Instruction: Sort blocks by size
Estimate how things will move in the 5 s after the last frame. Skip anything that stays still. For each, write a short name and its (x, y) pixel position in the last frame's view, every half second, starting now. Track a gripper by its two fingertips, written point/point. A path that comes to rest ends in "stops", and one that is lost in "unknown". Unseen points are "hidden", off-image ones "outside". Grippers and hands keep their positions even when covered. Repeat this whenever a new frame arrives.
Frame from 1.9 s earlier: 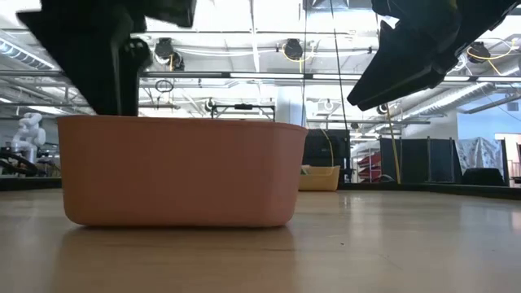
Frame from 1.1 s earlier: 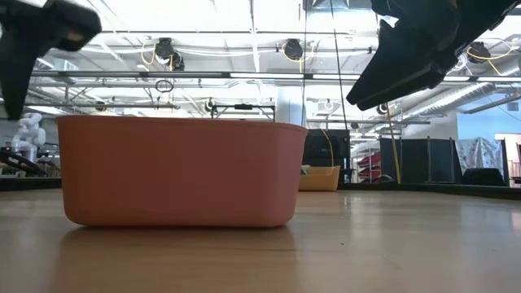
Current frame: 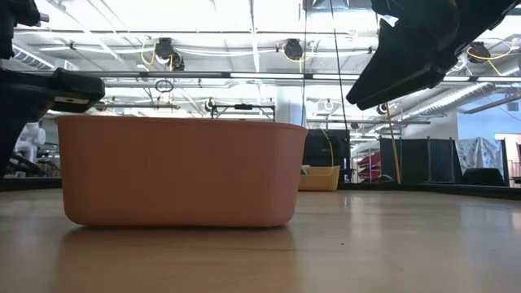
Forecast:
blue block: hidden hidden (55, 134) (139, 81) (174, 124) hidden hidden hidden hidden hidden hidden
left gripper: (0, 187)/(0, 183) (6, 183)/(9, 181) (52, 134)/(67, 134) (123, 88)/(148, 92) (159, 132)/(187, 136) (181, 145)/(204, 146) outside outside outside outside outside

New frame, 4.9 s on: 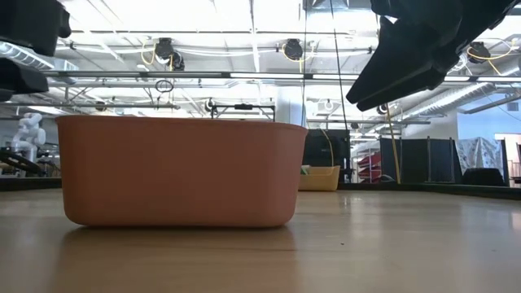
left gripper: outside outside (168, 133)/(181, 135) (155, 161)/(173, 161) (176, 132)/(190, 134) (218, 15)/(223, 12) outside outside (157, 8)/(160, 6) (146, 27)/(148, 23) (142, 44)/(144, 41)
right gripper: (348, 99)/(360, 108) (348, 100)/(360, 108) (348, 100)/(360, 108) (348, 100)/(360, 109) (344, 95)/(357, 103) (314, 90)/(324, 94) (282, 51)/(285, 53) (303, 0)/(306, 2) (349, 0)/(352, 0) (373, 4)/(376, 7) (388, 24)/(390, 28)

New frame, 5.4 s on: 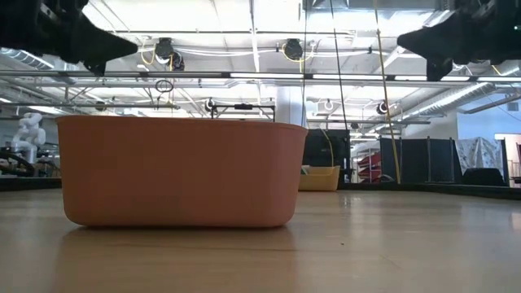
left gripper: (135, 50)/(138, 47) (126, 66)/(129, 63) (124, 71)/(126, 68) (123, 63)/(126, 60) (129, 69)/(131, 66) (135, 78)/(137, 75) (136, 83)/(138, 80) stops
right gripper: (397, 39)/(399, 43) (408, 47)/(410, 51) (406, 57)/(408, 61) (409, 56)/(411, 60) (411, 62)/(413, 66) (406, 74)/(408, 78) (405, 69)/(406, 73) stops

